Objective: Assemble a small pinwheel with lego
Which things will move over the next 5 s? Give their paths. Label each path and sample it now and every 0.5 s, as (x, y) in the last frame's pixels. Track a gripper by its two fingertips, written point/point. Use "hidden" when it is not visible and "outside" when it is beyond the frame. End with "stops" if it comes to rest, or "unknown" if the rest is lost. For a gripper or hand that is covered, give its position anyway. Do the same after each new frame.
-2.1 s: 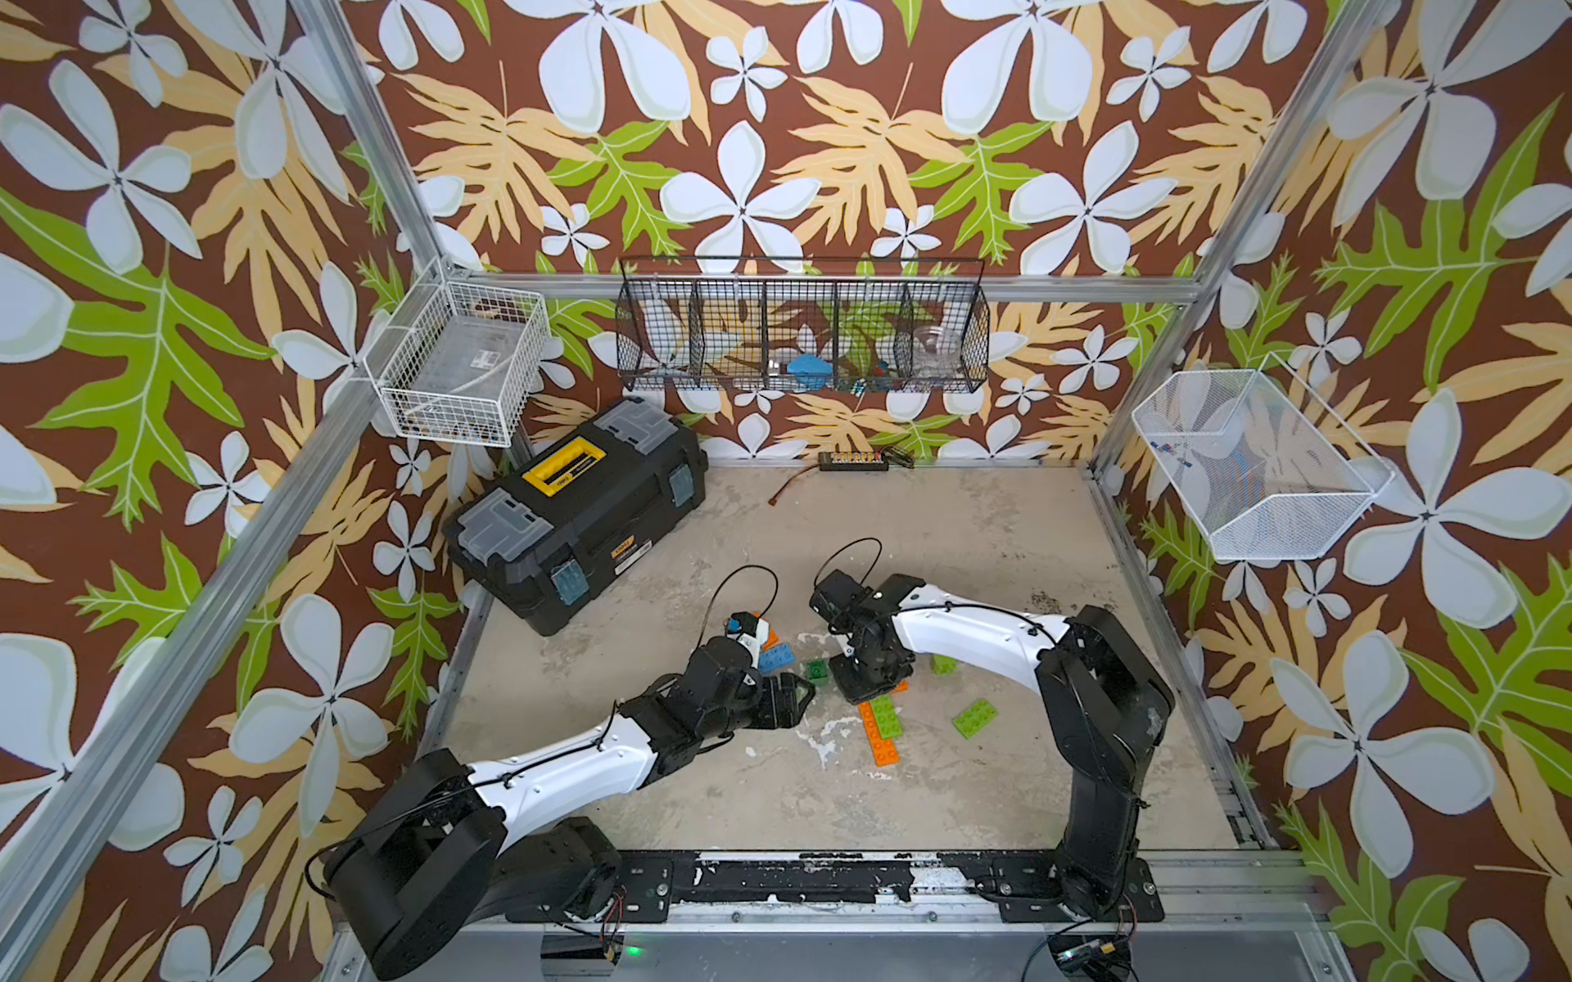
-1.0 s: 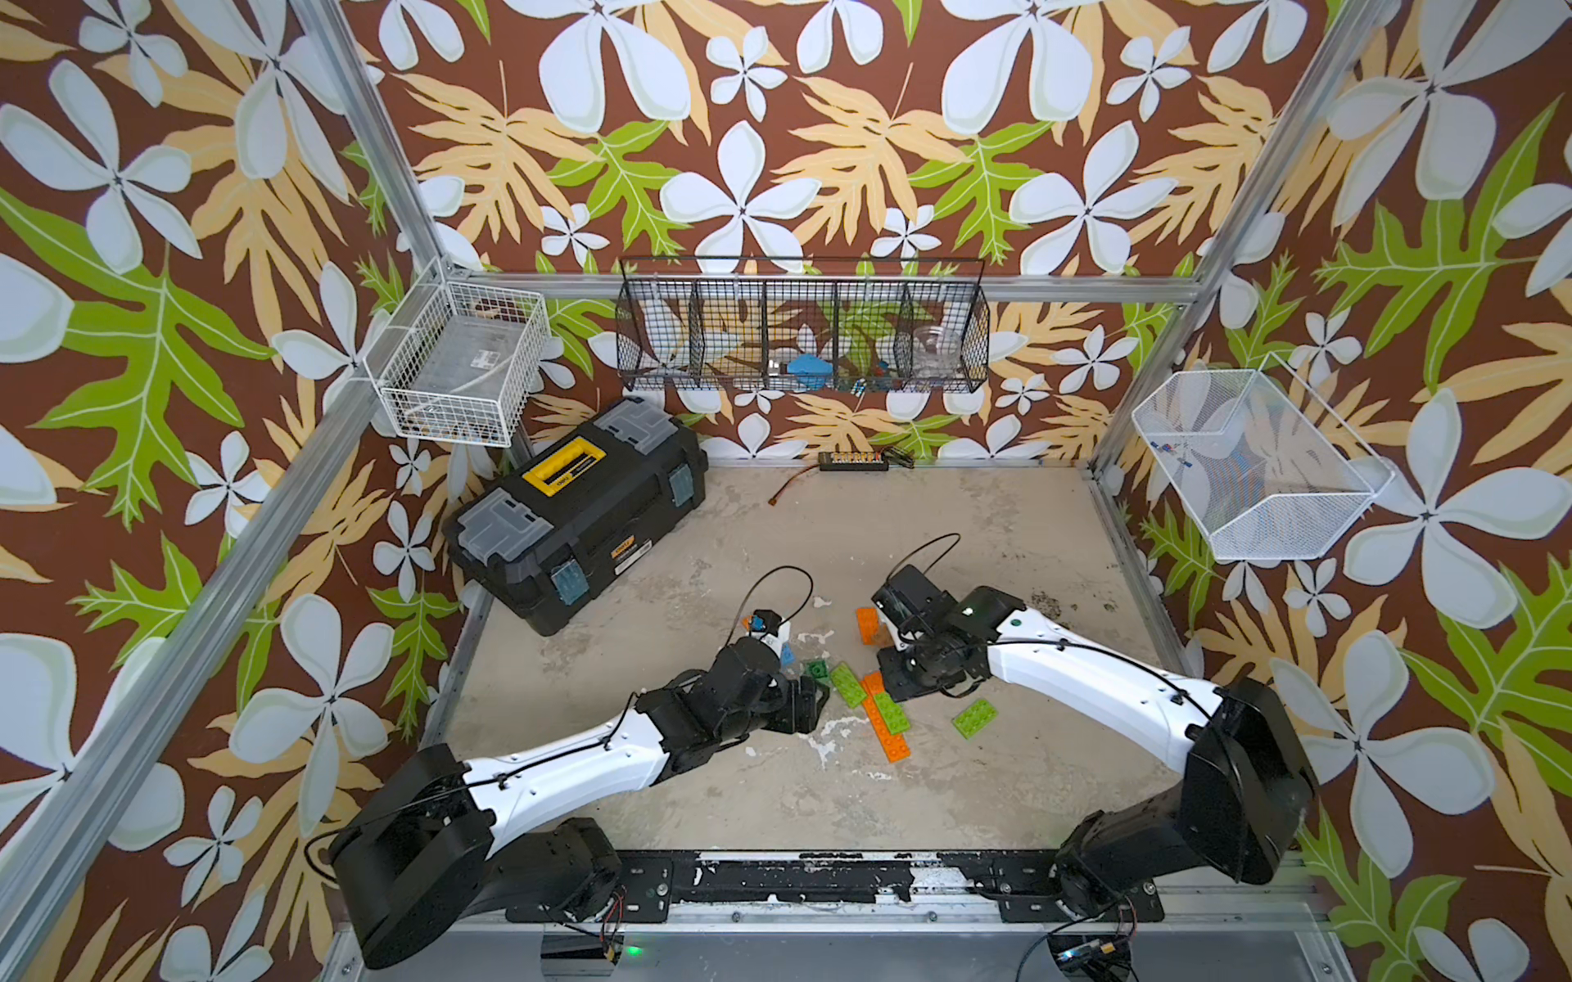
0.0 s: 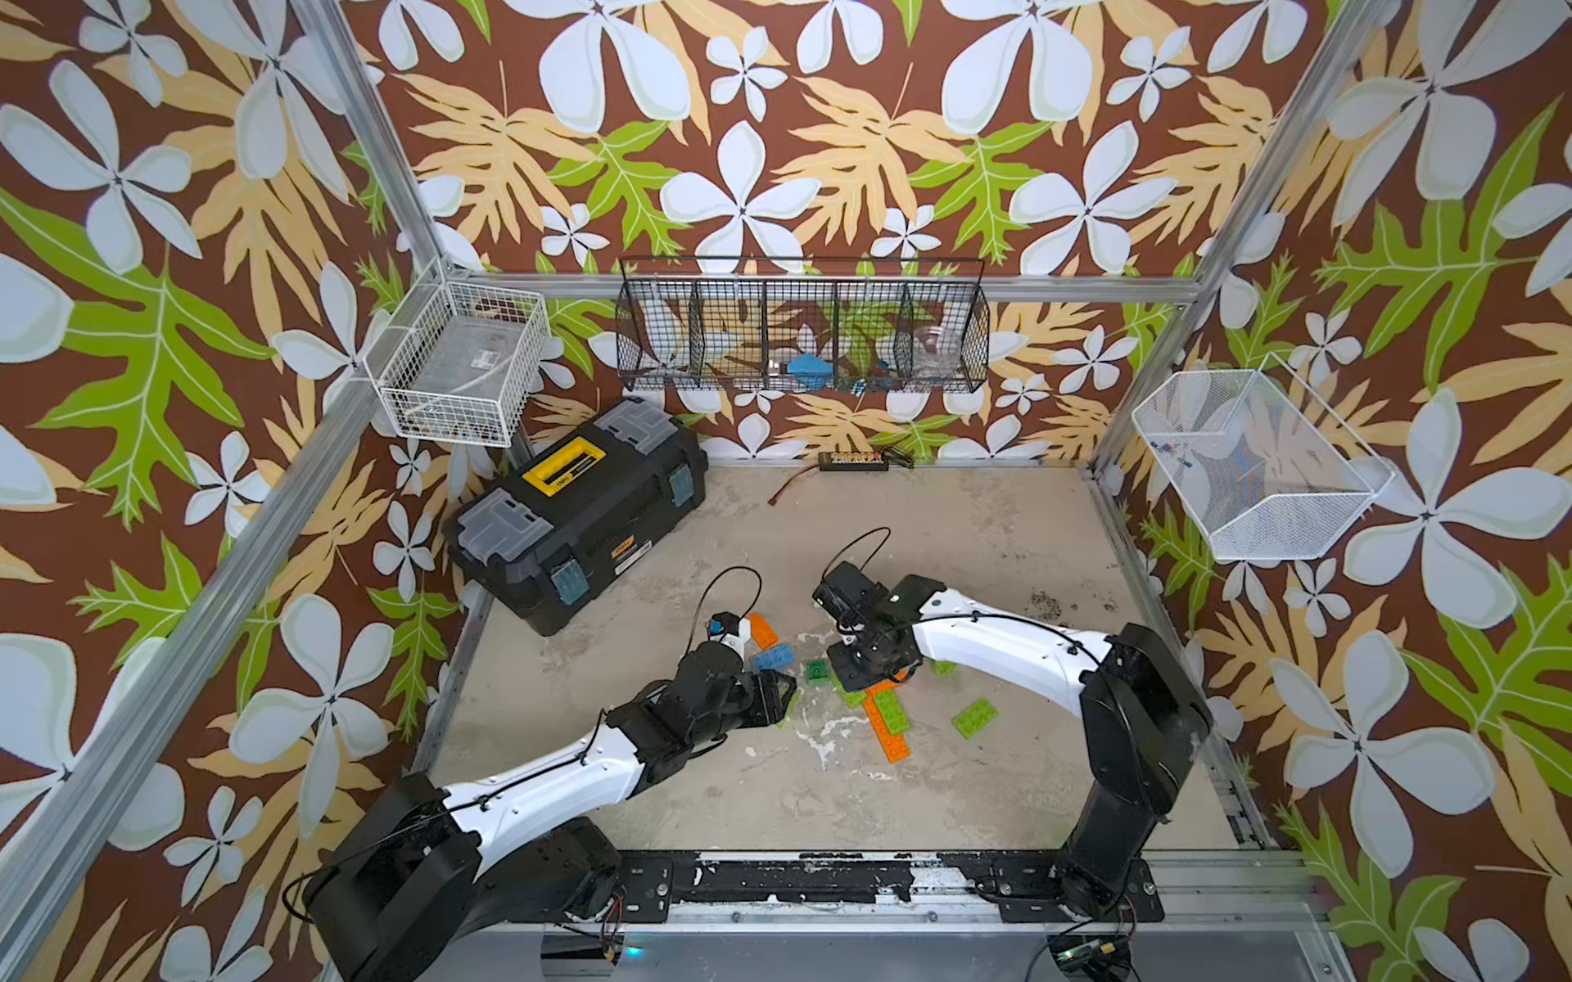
robot's left gripper: (765, 687)/(794, 683) (764, 688)/(793, 684) (765, 697)/(795, 694) (774, 715)/(804, 714) stops
robot's right gripper: (848, 676)/(861, 671) (847, 691)/(859, 686) (841, 696)/(853, 692) (843, 694)/(854, 692) (840, 701)/(850, 699) (845, 704)/(854, 702) (845, 702)/(852, 701) (847, 694)/(852, 693) (855, 690)/(858, 688) stops

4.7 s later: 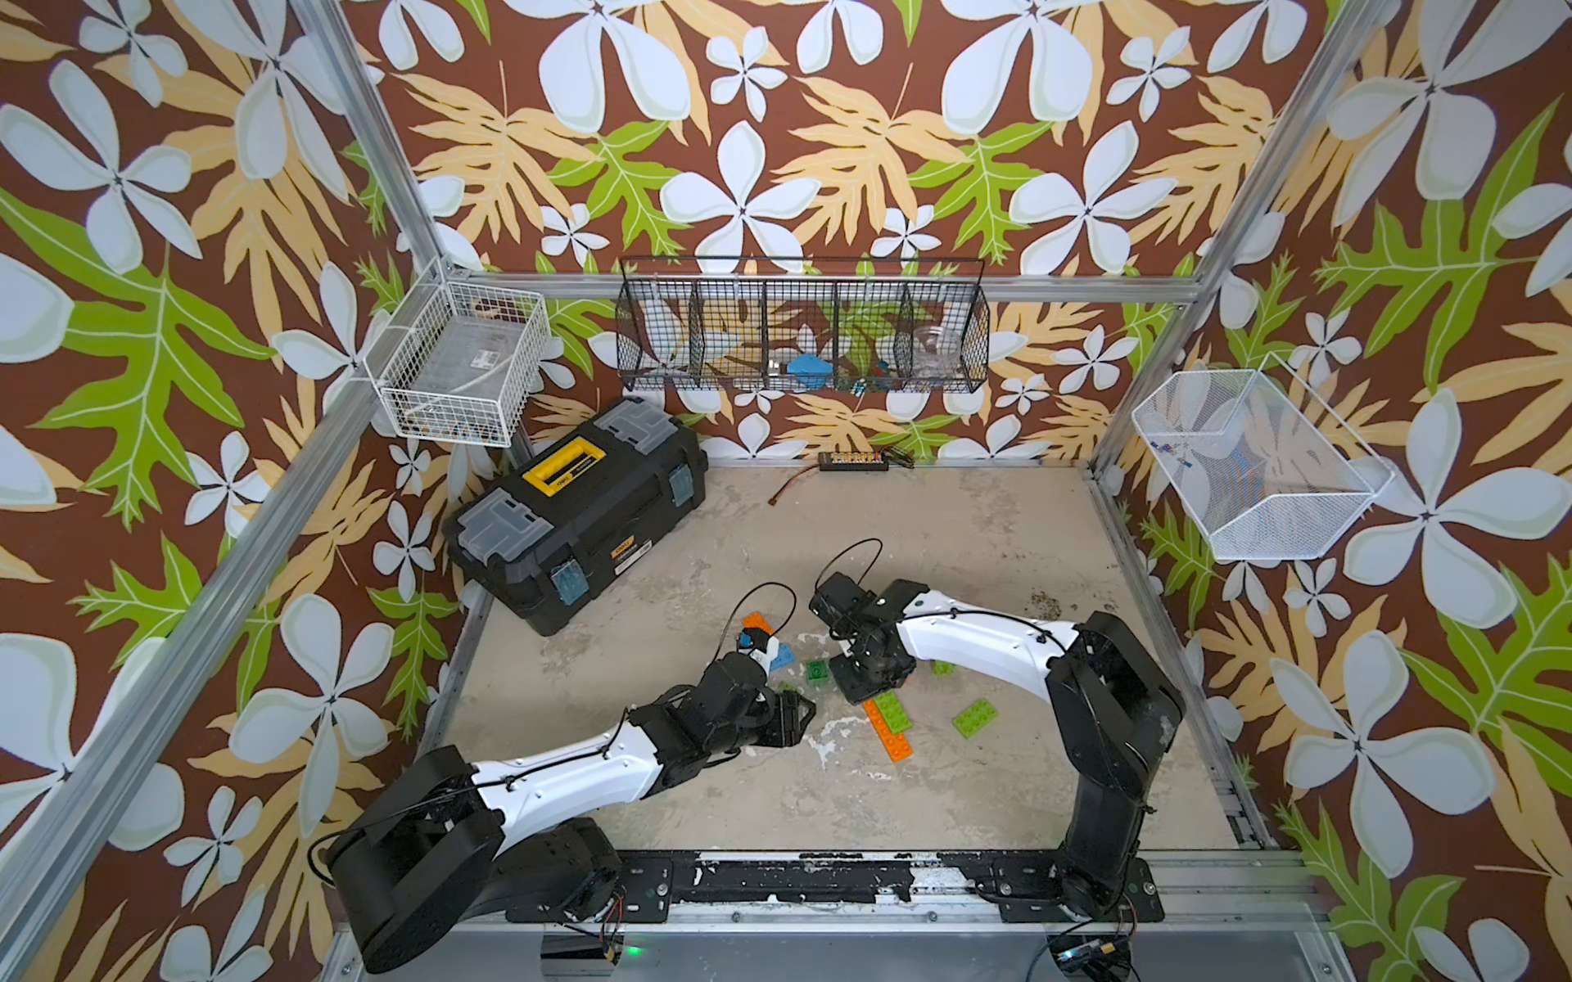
robot's left gripper: (783, 708)/(815, 710) (783, 708)/(815, 710) (784, 707)/(816, 709) (788, 699)/(821, 700) (781, 701)/(815, 703) (776, 704)/(809, 705) (745, 697)/(776, 692) (742, 693)/(773, 688) (737, 695)/(768, 689) (745, 693)/(778, 689) (776, 682)/(802, 682)
robot's right gripper: (861, 690)/(864, 688) (861, 692)/(864, 690) (864, 698)/(867, 696) (860, 692)/(864, 691) (850, 685)/(860, 683) (838, 690)/(849, 687) (822, 679)/(833, 676) (814, 671)/(817, 669) (799, 651)/(804, 650) (825, 644)/(833, 641) (886, 637)/(894, 635)

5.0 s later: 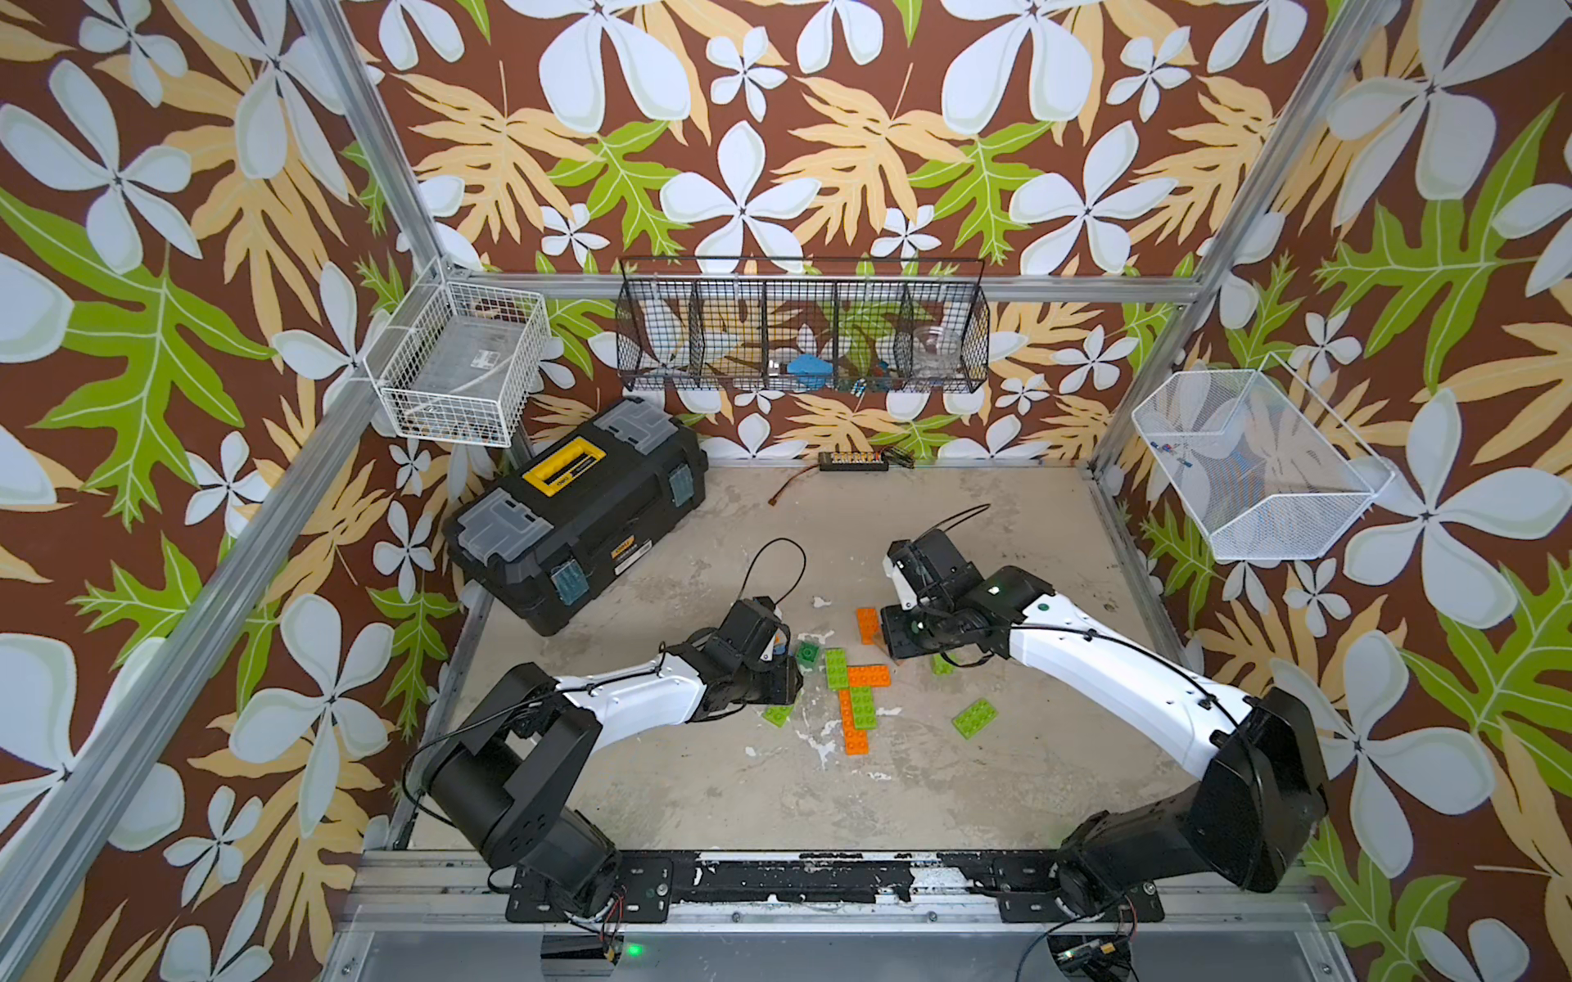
long lime green brick: (781, 707) (789, 714) (796, 734) (794, 732) (793, 732) (793, 732) (794, 726) (795, 719) (814, 706) (823, 702) (827, 704)
robot's left gripper: (776, 682)/(802, 682) (794, 696)/(818, 698) (798, 706)/(820, 710) (745, 709)/(770, 705) (736, 714)/(761, 708) (736, 714)/(761, 708) (737, 711)/(762, 705) (732, 707)/(757, 701) (754, 711)/(781, 709) stops
robot's right gripper: (886, 637)/(894, 635) (892, 635)/(899, 634) (881, 663)/(890, 661) (812, 726)/(828, 719) (803, 735)/(817, 729) (806, 732)/(814, 728) (808, 730)/(816, 727) (808, 728)/(813, 726) (831, 708)/(836, 706) (839, 699)/(844, 698) (846, 701)/(851, 700)

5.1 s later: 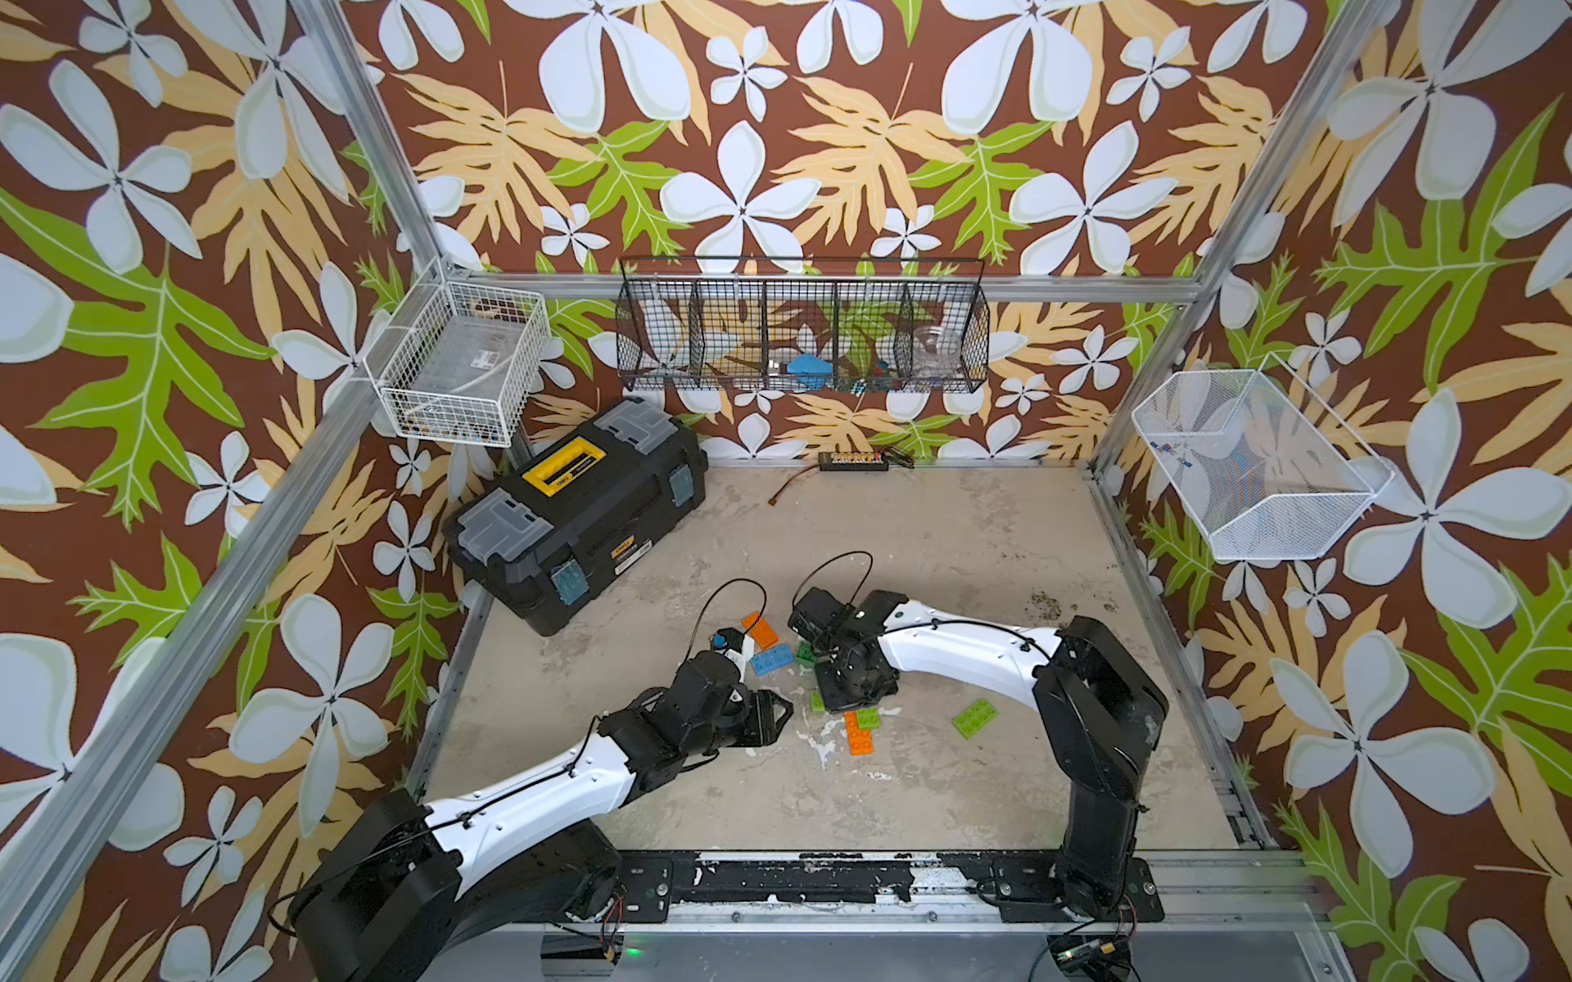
long lime green brick: (828, 705) (830, 707) (839, 733) (845, 749) stops
robot's left gripper: (765, 710)/(792, 709) (765, 709)/(792, 708) (775, 713)/(803, 713) (779, 703)/(810, 705) (791, 734)/(813, 737) (782, 731)/(805, 732) (781, 730)/(804, 731) (782, 729)/(804, 730) (781, 728)/(804, 729) (782, 732)/(804, 733) (788, 741)/(810, 743)
robot's right gripper: (846, 702)/(851, 700) (847, 704)/(852, 703) (855, 731)/(866, 728) (864, 704)/(884, 700) (854, 726)/(862, 722) (855, 736)/(862, 732) (856, 747)/(864, 741) (855, 748)/(863, 742) (856, 745)/(861, 742) (859, 743)/(862, 740) (865, 732)/(868, 729)

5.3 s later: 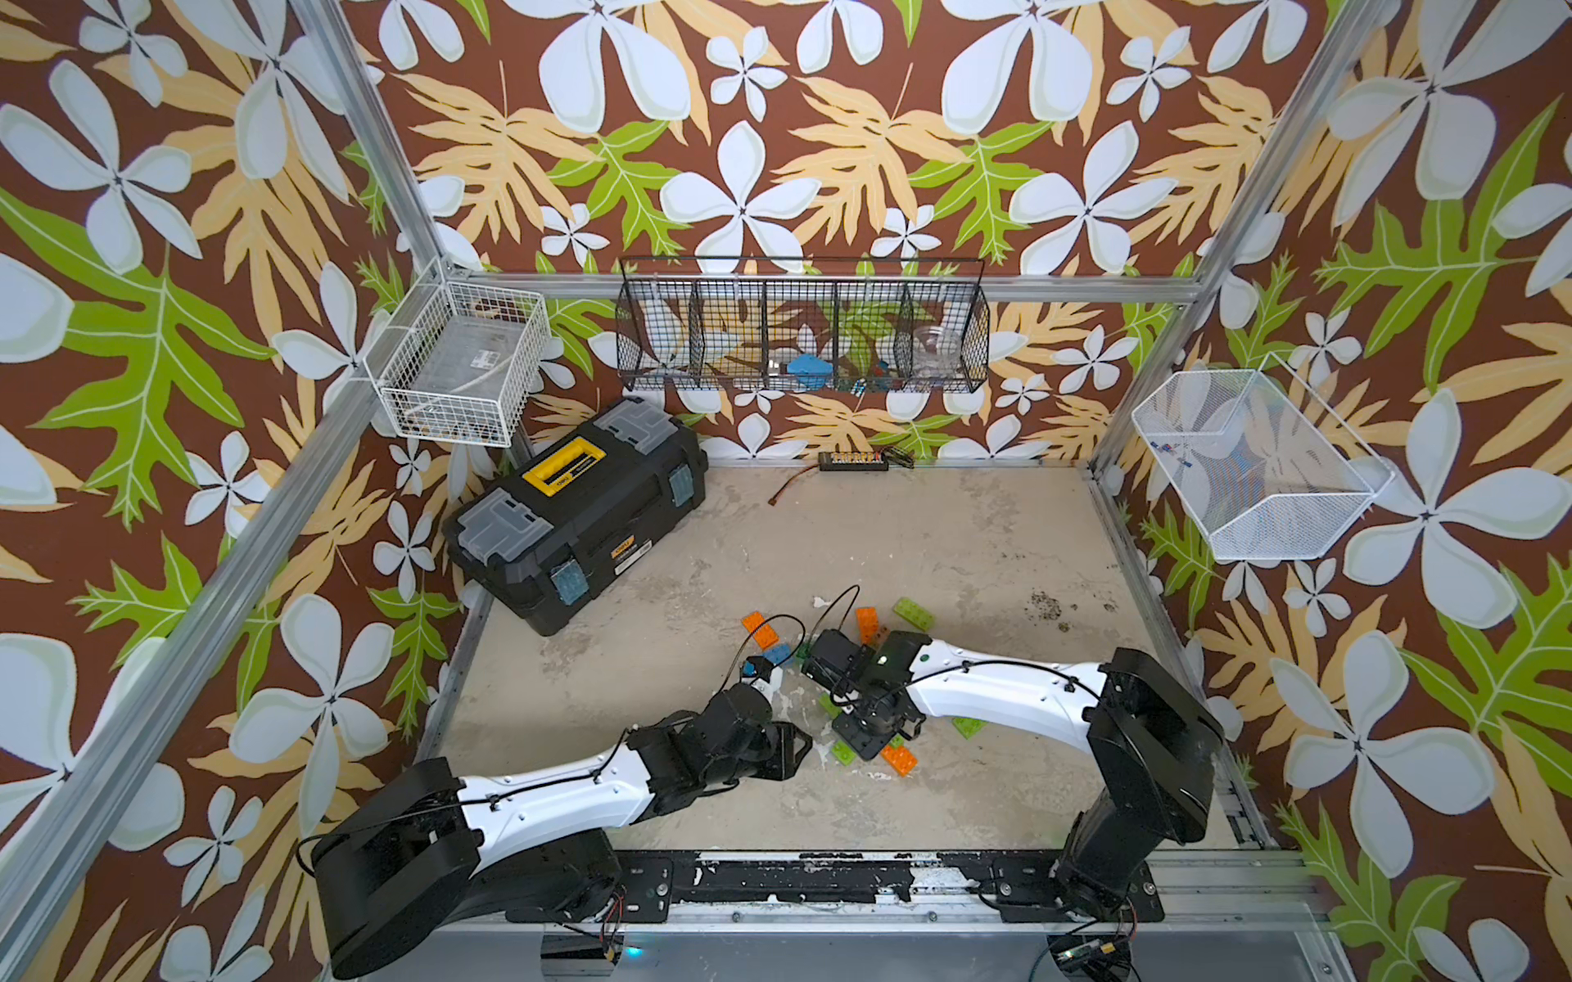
robot's left gripper: (788, 741)/(811, 743) (786, 738)/(809, 740) (786, 736)/(808, 738) (788, 733)/(811, 734) (792, 729)/(814, 731) (791, 729)/(814, 731) (802, 725)/(824, 728) (815, 732)/(830, 734) stops
robot's right gripper: (865, 733)/(868, 730) (867, 731)/(870, 728) (867, 735)/(870, 732) (869, 733)/(873, 732) (867, 735)/(870, 733) (862, 735)/(870, 731) (879, 716)/(886, 712) (904, 708)/(909, 707) (900, 714)/(906, 712) (895, 721)/(902, 719) (887, 734)/(906, 726)

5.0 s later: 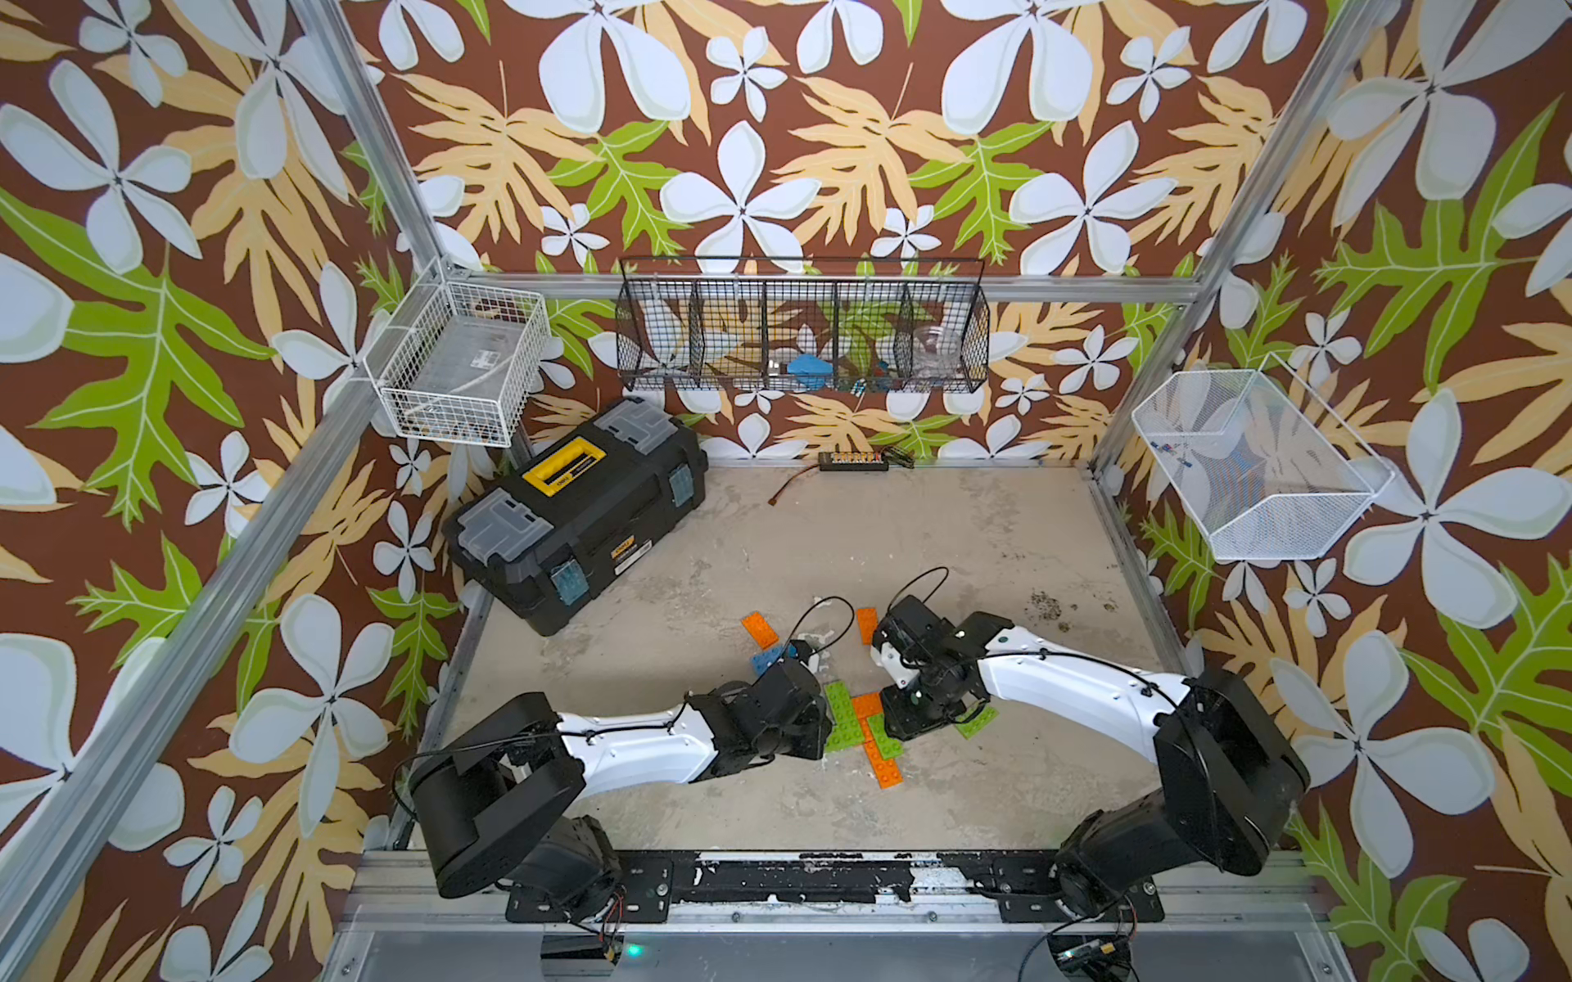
robot's left gripper: (816, 726)/(831, 728) (788, 709)/(803, 710) (786, 710)/(801, 711) (789, 712)/(804, 712) (791, 711)/(805, 711) (790, 713)/(804, 713) (808, 747)/(820, 749) (808, 747)/(820, 749) (811, 745)/(822, 747) stops
robot's right gripper: (887, 734)/(906, 726) (875, 743)/(896, 732) (874, 747)/(895, 736) (877, 746)/(895, 737) (871, 751)/(890, 742) (866, 749)/(888, 738) (873, 728)/(879, 725) stops

